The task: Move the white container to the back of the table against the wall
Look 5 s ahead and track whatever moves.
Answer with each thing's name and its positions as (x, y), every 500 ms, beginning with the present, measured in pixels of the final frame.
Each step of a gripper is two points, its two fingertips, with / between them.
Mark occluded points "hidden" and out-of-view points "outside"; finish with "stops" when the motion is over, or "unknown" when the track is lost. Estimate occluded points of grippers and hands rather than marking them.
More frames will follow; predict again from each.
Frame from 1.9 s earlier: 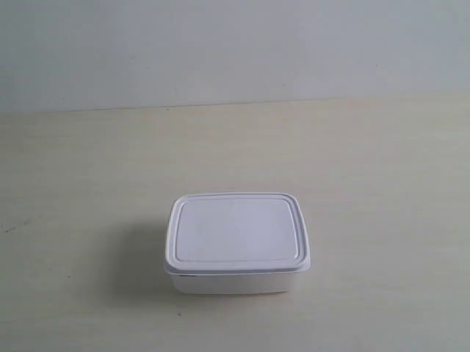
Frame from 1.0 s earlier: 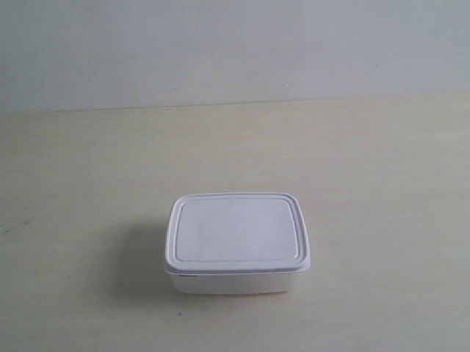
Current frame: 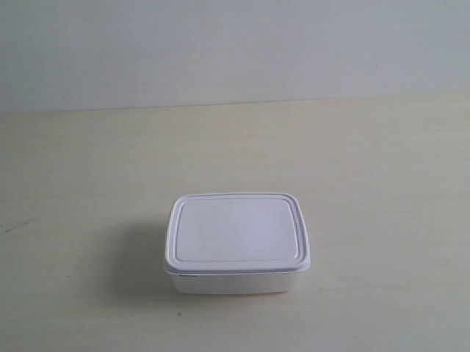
white lidded container: (237, 243) (237, 243) (237, 243) (237, 243) (237, 243) (237, 243) (237, 243) (237, 242) (237, 240) (236, 234) (236, 227)
robot's left gripper: outside outside outside outside (176, 225)/(177, 226) (178, 275)/(179, 276) (185, 320)/(186, 320) (183, 314)/(184, 314) (195, 293)/(195, 293) (198, 282)/(198, 282) (194, 263)/(194, 264)
robot's right gripper: outside outside outside outside (303, 162)/(304, 161) (280, 237)/(281, 237) (257, 324)/(258, 324) (282, 309)/(283, 308) (294, 294)/(295, 294) (292, 291)/(293, 290) (279, 281)/(280, 281)

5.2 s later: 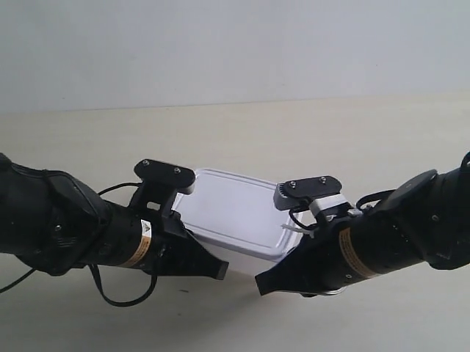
white lidded container: (236, 224) (242, 214) (243, 205) (248, 194) (257, 184) (260, 175) (258, 167) (257, 158) (259, 146) (262, 137) (259, 129)
robot's left gripper: (200, 255)/(200, 255) (208, 252)/(208, 252) (195, 242)/(196, 242) (204, 232)/(204, 232) (218, 225)/(218, 226) (217, 201)/(217, 202) (220, 202)/(220, 202) (217, 188)/(217, 189) (221, 178)/(222, 178) (229, 171)/(229, 171) (218, 165)/(218, 166)
robot's right gripper: (276, 283)/(277, 283) (257, 271)/(258, 271) (260, 256)/(261, 256) (261, 226)/(262, 226) (280, 210)/(281, 209) (304, 210)/(305, 209) (281, 194)/(281, 193) (275, 186)/(276, 185) (280, 170)/(280, 169) (270, 163)/(271, 162) (263, 155)/(264, 154)

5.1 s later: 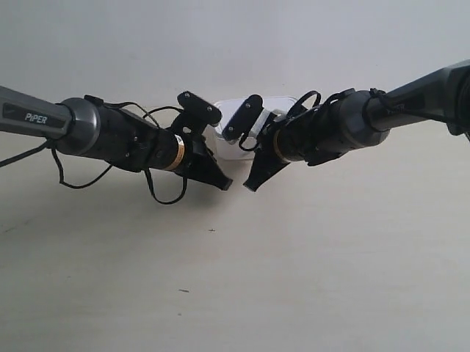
white lidded container: (258, 128) (255, 122) (255, 117) (257, 112) (257, 108) stops
robot's left gripper: (215, 165)/(216, 166) (177, 156)/(177, 156) (153, 216)/(153, 216) (72, 288)/(72, 288) outside outside outside outside outside outside outside
robot's right gripper: (259, 153)/(259, 153) (250, 148)/(251, 147) (248, 141)/(248, 140) (265, 134)/(266, 133) (256, 131)/(256, 131) (253, 127)/(254, 127) (254, 126)/(255, 125) (249, 131)/(249, 130) (250, 129)/(251, 128) (263, 135)/(264, 134) (285, 112)/(286, 112)

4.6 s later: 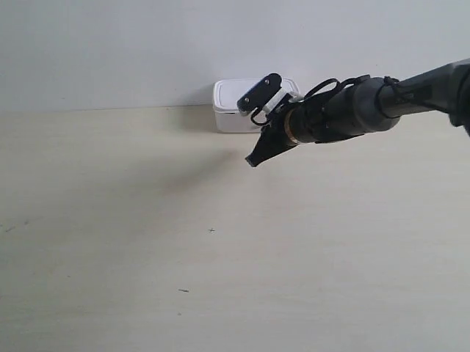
robot's right gripper: (264, 136)/(264, 136) (294, 105)/(296, 104) (348, 85)/(350, 85) outside outside (469, 257)/outside (468, 259)/(469, 257) outside outside outside outside

